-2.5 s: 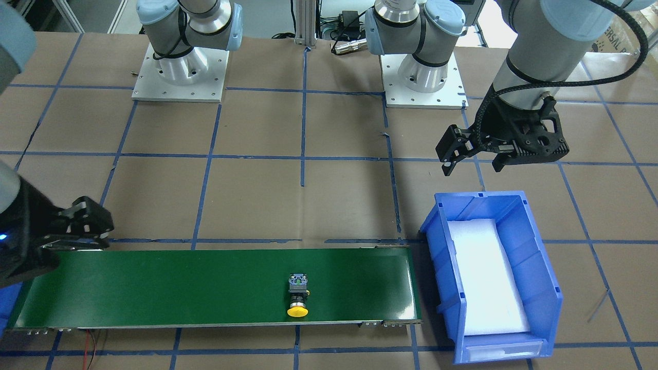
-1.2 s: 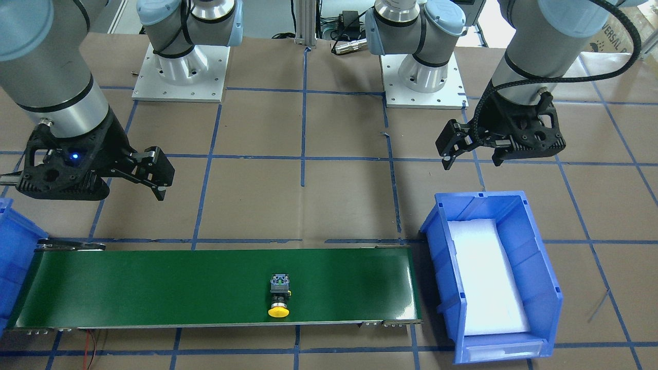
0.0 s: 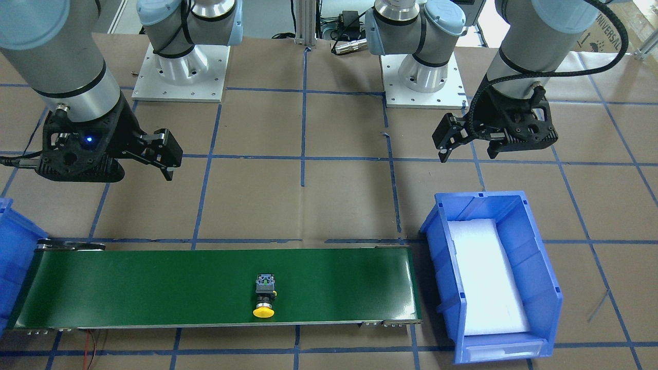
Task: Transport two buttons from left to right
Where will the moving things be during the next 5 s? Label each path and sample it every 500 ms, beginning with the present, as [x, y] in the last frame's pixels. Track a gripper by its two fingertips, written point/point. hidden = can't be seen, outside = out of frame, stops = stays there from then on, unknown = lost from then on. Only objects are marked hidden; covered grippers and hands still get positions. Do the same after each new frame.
yellow push button: [264, 295] [258, 295] [251, 296] [244, 296] [238, 296] [232, 296] [226, 296] [220, 296] [214, 296] [208, 297] [202, 297]
robot's right gripper: [170, 176]/[115, 176] [172, 181]/[117, 181] [174, 193]/[119, 193] [173, 201]/[118, 201] [175, 203]/[121, 203] [176, 212]/[123, 213] [181, 237]/[129, 238] [194, 253]/[144, 255] [201, 269]/[152, 271] [210, 281]/[162, 284] [213, 294]/[166, 297]

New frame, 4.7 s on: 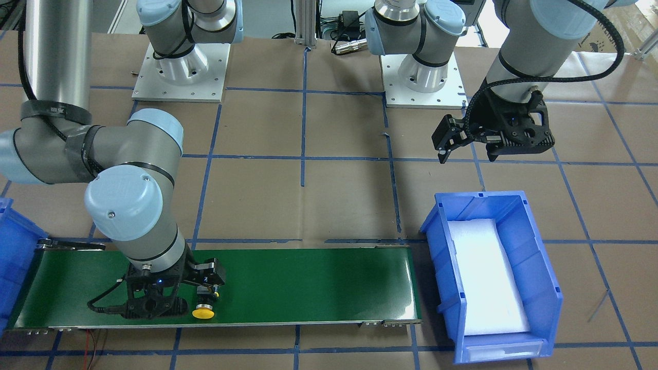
yellow push button: [206, 297] [200, 297] [192, 297] [184, 296] [167, 294] [101, 289] [34, 284] hidden hidden hidden hidden
robot's right gripper: [212, 287]/[164, 290] [214, 296]/[167, 299] [214, 299]/[171, 302] [202, 300]/[176, 302] [187, 297]/[168, 298] [147, 296]/[127, 296] [58, 287]/[36, 287] outside outside outside outside

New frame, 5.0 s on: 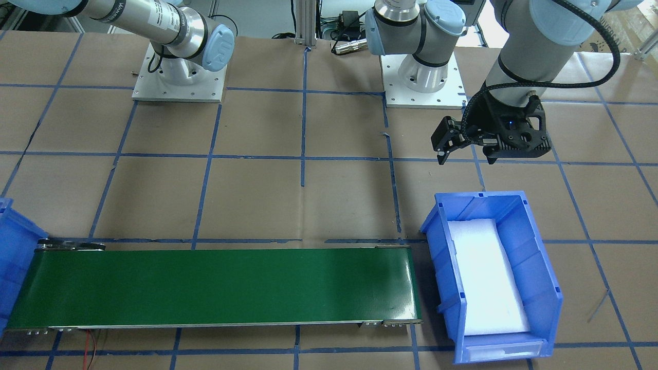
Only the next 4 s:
robot's right gripper: outside outside outside outside [47, 287]/outside [160, 230]/[103, 260] [193, 189]/[135, 206] [170, 190]/[111, 193] [159, 193]/[101, 194]

